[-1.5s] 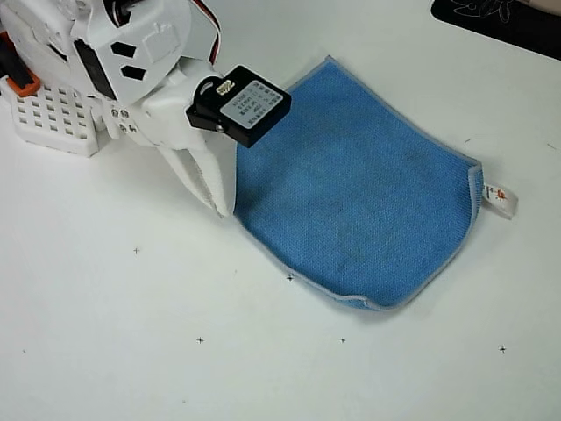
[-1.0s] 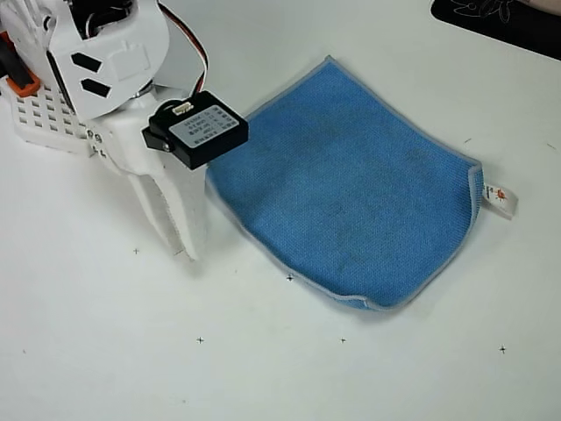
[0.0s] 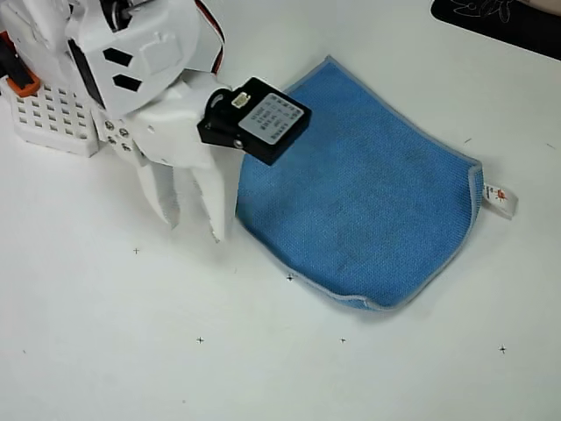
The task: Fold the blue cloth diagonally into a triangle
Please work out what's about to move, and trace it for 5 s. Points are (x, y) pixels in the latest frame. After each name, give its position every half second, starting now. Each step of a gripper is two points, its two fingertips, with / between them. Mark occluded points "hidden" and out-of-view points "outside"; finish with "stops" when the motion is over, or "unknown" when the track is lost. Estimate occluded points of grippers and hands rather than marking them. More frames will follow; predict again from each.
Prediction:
gripper: (227, 243)/(189, 229) (246, 260)/(211, 233) (266, 281)/(242, 240) (318, 288)/(297, 244) (349, 290)/(332, 244) (326, 306)/(309, 258) (344, 325)/(326, 277) (361, 335)/(341, 287) (388, 328)/(366, 279) (389, 322)/(368, 274) (371, 324)/(350, 278)

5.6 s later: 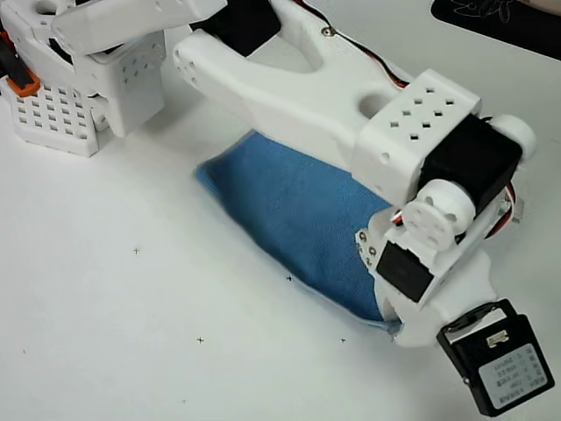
blue cloth: (348, 200) (347, 201) (346, 200) (342, 193) (337, 184) (336, 176) (335, 168) (335, 160) (335, 157) stops
gripper: (405, 335)/(400, 326) (401, 328)/(401, 328) (396, 311)/(396, 310) (364, 269)/(364, 269) (345, 226)/(345, 226) (366, 198)/(366, 198) (365, 145)/(365, 145) (326, 111)/(326, 111) (318, 91)/(318, 91) (315, 91)/(315, 91) (319, 96)/(310, 84)

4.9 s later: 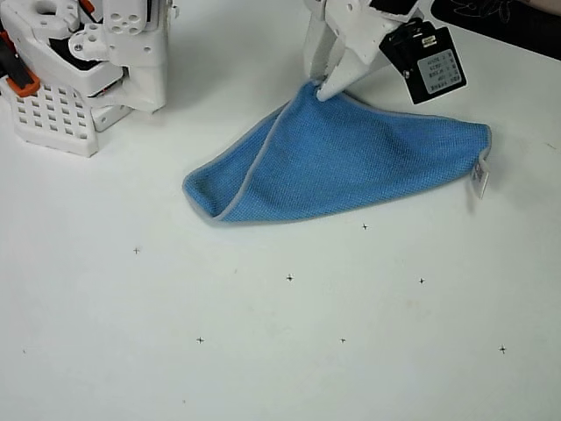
gripper: (319, 94)/(317, 90) (318, 100)/(292, 63) (290, 97)/(262, 58) (268, 99)/(239, 60) (247, 106)/(220, 67) (245, 116)/(217, 78) (228, 131)/(200, 93) (219, 143)/(191, 108) (219, 162)/(188, 129) (219, 174)/(187, 146) (220, 175)/(188, 149)

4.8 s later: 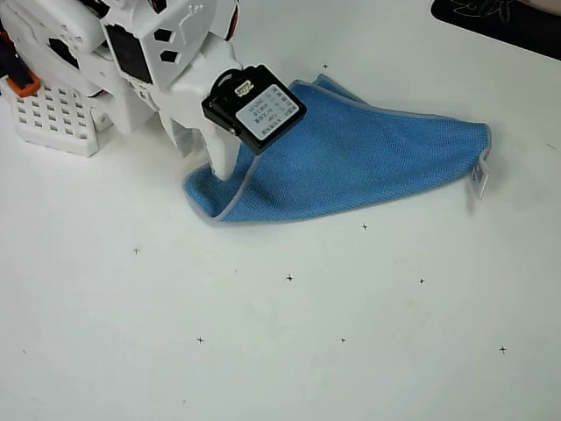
gripper: (220, 175)/(188, 148) (218, 177)/(185, 151) (214, 182)/(182, 155) (217, 183)/(184, 158) (217, 186)/(183, 163) stops

